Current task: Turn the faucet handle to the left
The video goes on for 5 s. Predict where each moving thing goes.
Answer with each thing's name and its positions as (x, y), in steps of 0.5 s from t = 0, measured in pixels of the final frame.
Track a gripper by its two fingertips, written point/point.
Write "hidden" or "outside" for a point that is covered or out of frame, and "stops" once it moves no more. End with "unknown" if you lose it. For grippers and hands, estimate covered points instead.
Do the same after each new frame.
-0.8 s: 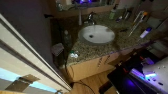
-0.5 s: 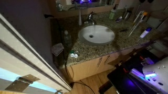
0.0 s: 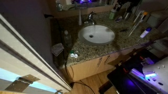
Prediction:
black robot gripper: (117, 11)/(128, 12) (111, 12)/(121, 13) (105, 12)/(115, 13) (99, 12)/(108, 13) (96, 13)/(104, 14) (94, 13)/(101, 14) (92, 13)/(99, 14) (93, 13)/(96, 14) (94, 14)/(95, 14) (90, 14)/(92, 15) (90, 14)/(93, 14)

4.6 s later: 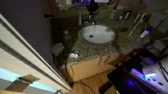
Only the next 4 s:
black robot gripper: (90, 15)/(91, 15) (90, 14)/(94, 14) (90, 13)/(96, 13) (90, 13)/(98, 13) (91, 13)/(96, 14) (92, 14)/(95, 14) (92, 14)/(94, 14) (90, 14)/(92, 15) (89, 15)/(92, 15)

